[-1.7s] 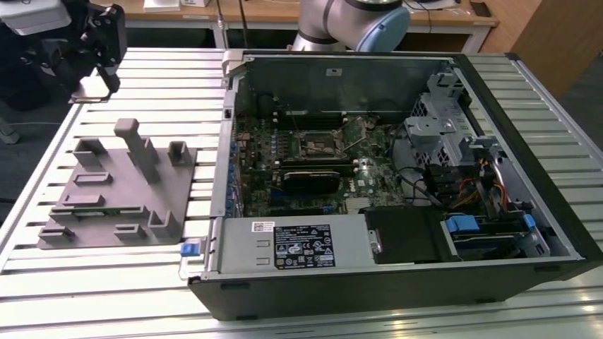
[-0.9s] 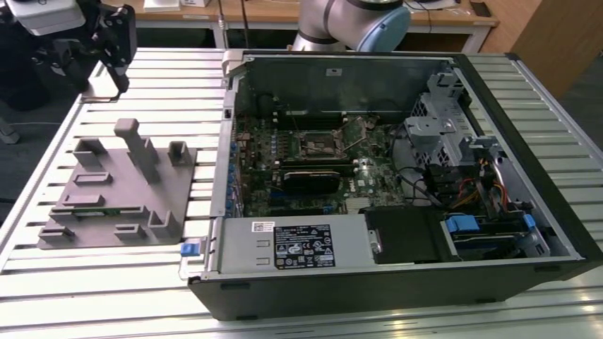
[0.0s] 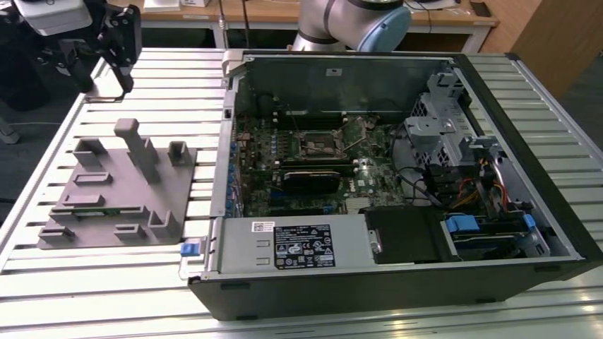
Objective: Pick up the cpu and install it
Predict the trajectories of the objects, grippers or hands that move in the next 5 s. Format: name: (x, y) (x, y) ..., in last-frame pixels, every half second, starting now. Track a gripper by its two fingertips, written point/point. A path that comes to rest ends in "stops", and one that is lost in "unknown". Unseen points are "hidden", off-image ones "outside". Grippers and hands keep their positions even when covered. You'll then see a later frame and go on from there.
silver square CPU: (106, 89) (108, 89) (109, 88) (110, 88) (110, 87) (112, 85) (117, 83) (131, 82) (147, 82) (166, 82) (188, 82)
gripper: (132, 98)/(98, 99) (134, 98)/(99, 98) (135, 98)/(101, 98) (136, 98)/(102, 98) (137, 97)/(103, 98) (136, 94)/(101, 94) (142, 92)/(107, 92) (154, 92)/(119, 92) (171, 91)/(136, 91) (189, 91)/(155, 91) (207, 91)/(173, 91)

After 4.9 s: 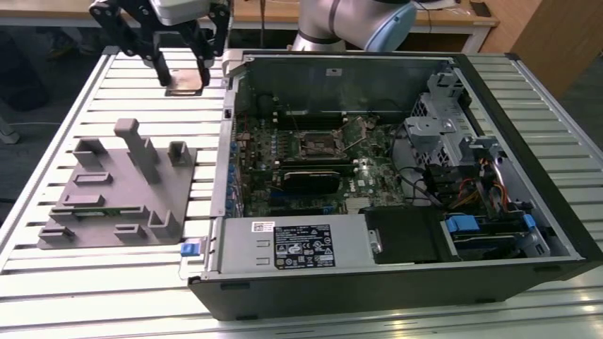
silver square CPU: (185, 82) (199, 82) (212, 82) (223, 81) (236, 81) (248, 81) (260, 81) (271, 80) (280, 80) (289, 80) (300, 80)
gripper: (203, 91)/(169, 91) (220, 91)/(186, 91) (233, 90)/(199, 91) (244, 90)/(210, 90) (255, 90)/(222, 90) (264, 90)/(231, 90) (275, 90)/(242, 90) (287, 88)/(255, 88) (295, 87)/(263, 87) (306, 87)/(275, 87) (316, 87)/(285, 87)

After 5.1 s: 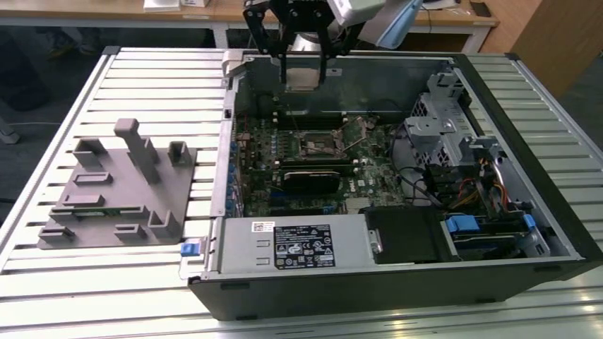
silver square CPU: (302, 80) (311, 80) (320, 81) stops
gripper: (318, 87)/(287, 87) (325, 87)/(294, 87) (334, 87)/(304, 87) (337, 87)/(306, 87) (338, 87)/(306, 86) (338, 88)/(307, 86) stops

